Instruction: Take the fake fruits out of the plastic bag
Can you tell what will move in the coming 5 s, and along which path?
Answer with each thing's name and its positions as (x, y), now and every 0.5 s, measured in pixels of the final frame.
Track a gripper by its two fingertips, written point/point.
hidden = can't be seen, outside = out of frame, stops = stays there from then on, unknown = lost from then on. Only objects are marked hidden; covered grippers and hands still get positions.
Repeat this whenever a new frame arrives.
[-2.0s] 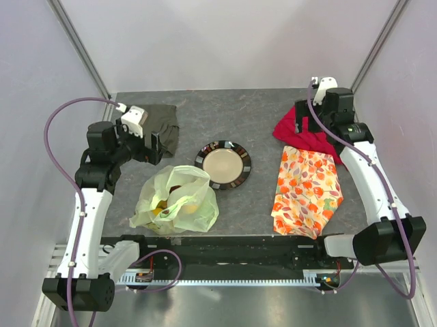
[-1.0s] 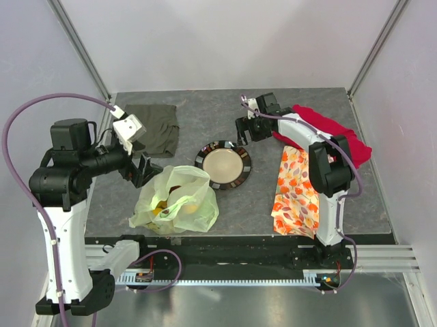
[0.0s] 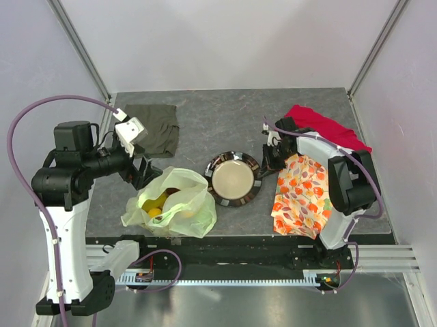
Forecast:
light green plastic bag: (173, 203) (171, 204) (171, 204) (171, 204) (179, 188) (200, 145) (207, 134) (208, 134) (208, 133) (208, 132) (232, 97)
dark-rimmed beige plate: (233, 178) (244, 202) stops
dark red apple: (172, 193) (171, 194) (171, 194) (171, 194) (177, 178) (195, 142) hidden hidden hidden hidden hidden
orange-yellow mango: (154, 213) (152, 213) (152, 213) (152, 213) (164, 194) (198, 144) (209, 127) (210, 127) (210, 127) hidden hidden
robot's left gripper: (146, 151)/(162, 171) (138, 150)/(155, 173) (119, 157)/(142, 179) (126, 161)/(150, 175) (129, 138)/(153, 150) (138, 127)/(160, 141) (165, 111)/(183, 124) (210, 91)/(224, 104) (221, 107)/(231, 119) (226, 104)/(226, 104) (215, 44)/(215, 44)
robot's right gripper: (260, 177)/(260, 177) (263, 200)/(278, 200) (233, 163)/(242, 148) (190, 177)/(195, 161) (189, 149)/(189, 149) (217, 83)/(217, 83) (227, 97)/(244, 88) (254, 105)/(273, 104) (248, 114)/(262, 118) (248, 109)/(248, 109) (264, 39)/(264, 39)

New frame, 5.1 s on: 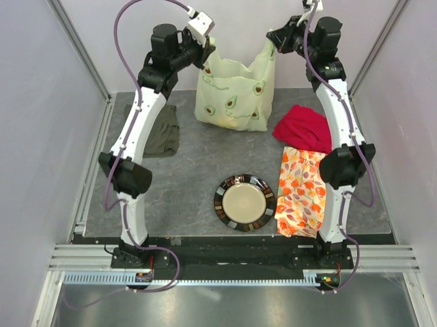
light green plastic bag: (235, 92) (236, 123) (236, 125) (233, 129) (231, 135) (233, 139) (231, 139) (229, 137) (230, 136) (232, 134) (234, 134)
yellow pear: hidden hidden hidden hidden hidden (229, 147) (231, 145) (229, 146) (226, 143) (221, 149) (225, 202)
yellow-green starfruit: hidden (217, 130) (218, 131) (217, 134) (216, 139) (216, 143) (215, 141) (213, 143) (212, 142) hidden (214, 141)
dark red apple: hidden (218, 119) hidden (217, 123) (215, 125) hidden hidden hidden hidden hidden (214, 129)
red watermelon slice: hidden (208, 127) (208, 126) (207, 128) (204, 129) hidden (206, 133) (205, 138) (205, 136) (205, 131) (203, 131)
robot's left gripper: (216, 47)/(216, 47) (206, 127)/(206, 127) (205, 130)/(205, 130) (202, 124)/(202, 124) (192, 130)/(192, 130) (191, 139)/(191, 139) (190, 140)/(190, 140) (188, 150)/(188, 150) (190, 150)/(190, 150) (192, 139)/(192, 139) (189, 134)/(189, 134)
robot's right gripper: (268, 35)/(268, 35) (271, 142)/(280, 140) (251, 98)/(260, 88) (227, 126)/(229, 125) (237, 162)/(240, 159) (231, 144)/(236, 140) (222, 148)/(238, 140) (218, 153)/(232, 147) (218, 141)/(228, 135) (225, 154)/(231, 142) (230, 207)/(230, 193)

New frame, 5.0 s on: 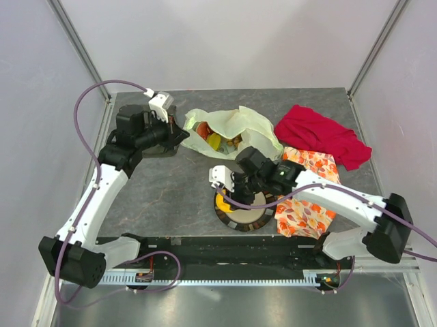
light green plastic bag: (234, 134) (234, 132) (234, 133) (231, 136) (228, 140) (224, 146) (225, 146) (222, 144) (214, 144) (214, 143) (220, 142)
yellow-green starfruit: (214, 141) (213, 141) (213, 141) (213, 144) (211, 148) (209, 151) (211, 149) (211, 148) (210, 148) (205, 147) (216, 140)
red watermelon slice: (203, 131) (202, 131) (202, 133) (203, 139) (203, 142) hidden (203, 146) (203, 144) (200, 143) (197, 144) (195, 139)
robot's left gripper: (189, 134)/(189, 134) (183, 133)/(183, 133) (185, 137)/(185, 137) (185, 150)/(185, 150) (180, 158)/(180, 158) (175, 162)/(175, 162) (179, 155)/(179, 155) (180, 154)/(180, 154) (179, 164)/(179, 164) (179, 166)/(179, 166) (180, 156)/(180, 156)
robot's right gripper: (230, 207)/(230, 193) (229, 210)/(229, 196) (227, 208)/(226, 186) (222, 145)/(227, 133) (235, 166)/(239, 159) (224, 147)/(229, 140) (214, 147)/(217, 142) (211, 154)/(224, 152) (202, 148)/(216, 150) (201, 151)/(209, 151) (214, 140)/(220, 136)

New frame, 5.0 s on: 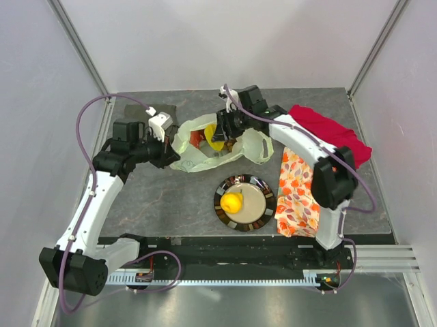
light green plastic bag: (220, 142) (217, 136) (218, 134) (218, 135) (220, 135) (220, 137) (220, 141) (219, 151) (215, 147) (218, 144) (222, 150)
yellow-green starfruit: (214, 137) (237, 169) (252, 180) (240, 181) (234, 188) (241, 189) stops
dark red apple: (207, 134) (208, 132) (209, 130) (209, 130) (209, 130) (206, 133) (206, 135) hidden (212, 141) stops
red watermelon slice: (195, 139) (195, 137) (194, 137) (194, 137) (194, 137) (194, 139) (192, 145) (197, 156) (199, 151) stops
orange-yellow mango: hidden hidden (225, 125) (225, 125) (225, 125) hidden hidden hidden (227, 137) (228, 137) (231, 137)
green fruit: hidden hidden (235, 130) hidden hidden hidden hidden hidden hidden hidden (242, 144)
robot's left gripper: (180, 157)/(180, 157) (180, 140)/(180, 140) (179, 136)/(179, 136) (178, 136)/(178, 136) (178, 136)/(178, 136) (180, 144)/(180, 144) (176, 154)/(176, 154) (170, 176)/(170, 176) (174, 171)/(174, 171) (177, 168)/(177, 168) (174, 175)/(174, 175)
robot's right gripper: (213, 140)/(220, 137) (240, 176)/(243, 166) (254, 185)/(257, 176) (243, 186)/(244, 176) (236, 192)/(236, 180) (230, 166)/(232, 151) (228, 140)/(230, 135) (248, 153)/(251, 147) (237, 141)/(250, 128) (244, 137)/(249, 131) (254, 154)/(254, 154)

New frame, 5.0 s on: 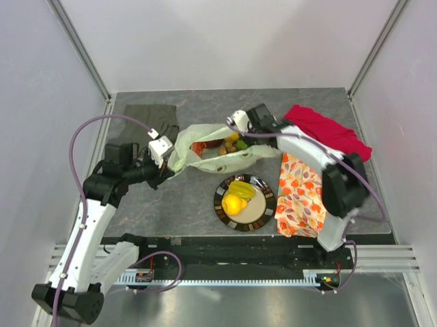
light green plastic bag: (221, 149) (227, 159) (232, 127) (231, 128) (228, 137) (230, 137) (232, 134) (219, 142) (208, 147) (207, 148) (205, 148)
red watermelon slice: (198, 149) (208, 161) hidden hidden hidden (197, 130) (195, 133) hidden hidden hidden (184, 153)
brown longan cluster: (228, 146) (235, 160) hidden hidden hidden (224, 142) hidden (225, 150) (212, 150) stops
robot's left gripper: (174, 173)/(174, 173) (176, 177)/(176, 177) (196, 94)/(196, 94) (202, 53)/(202, 53) (193, 153)/(193, 153) (192, 145)/(192, 145) (192, 144)/(192, 144) (182, 173)/(182, 173) (175, 184)/(175, 184) stops
robot's right gripper: (252, 149)/(252, 149) (249, 170)/(255, 162) (253, 118)/(263, 110) (277, 80)/(290, 73) (253, 166)/(262, 156) (231, 144)/(240, 133) (214, 148)/(219, 142) (216, 149)/(230, 141) (213, 155)/(225, 149) (210, 156)/(221, 149) (190, 151)/(201, 142)

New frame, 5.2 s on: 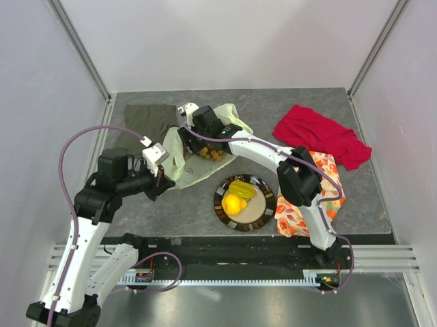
dark red apple: hidden hidden (192, 153) (196, 153) (212, 138) (244, 144) (266, 181) (261, 184) (258, 187) stops
red watermelon slice: (184, 153) (184, 153) (182, 162) (180, 156) (184, 148) hidden (179, 148) (180, 148) (179, 150) (178, 155) (178, 161)
robot's left gripper: (175, 183)/(175, 183) (176, 177)/(176, 177) (177, 186)/(177, 186) (179, 184)/(179, 184) (181, 167)/(181, 167) (181, 155)/(181, 155) (172, 142)/(172, 142) (172, 139)/(172, 139) (173, 143)/(173, 143) (174, 162)/(174, 162) (165, 179)/(165, 179)
robot's right gripper: (185, 148)/(196, 139) (185, 149)/(200, 140) (183, 152)/(200, 147) (189, 158)/(202, 152) (202, 153)/(209, 142) (248, 157)/(255, 138) (261, 189)/(270, 175) (258, 192)/(267, 179) (256, 186)/(268, 169) (240, 146)/(247, 131) (218, 164)/(222, 153)

